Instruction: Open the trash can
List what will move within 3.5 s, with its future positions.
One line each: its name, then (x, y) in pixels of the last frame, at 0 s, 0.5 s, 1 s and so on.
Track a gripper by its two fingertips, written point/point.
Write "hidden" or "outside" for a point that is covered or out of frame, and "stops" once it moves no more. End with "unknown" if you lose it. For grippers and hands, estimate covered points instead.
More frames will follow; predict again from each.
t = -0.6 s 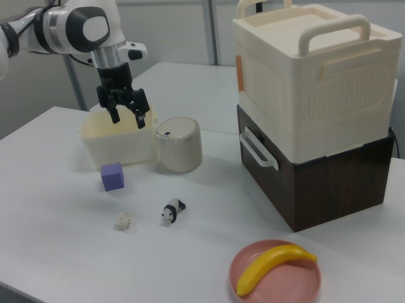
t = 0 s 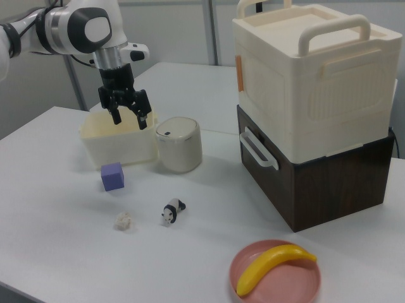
black robot gripper: (118, 124)/(144, 129) (123, 125)/(143, 129) (128, 126)/(142, 129) (133, 127)/(141, 129) (151, 123)/(156, 123) (158, 121)/(161, 122) (160, 122)/(163, 122) (161, 122)/(165, 122)

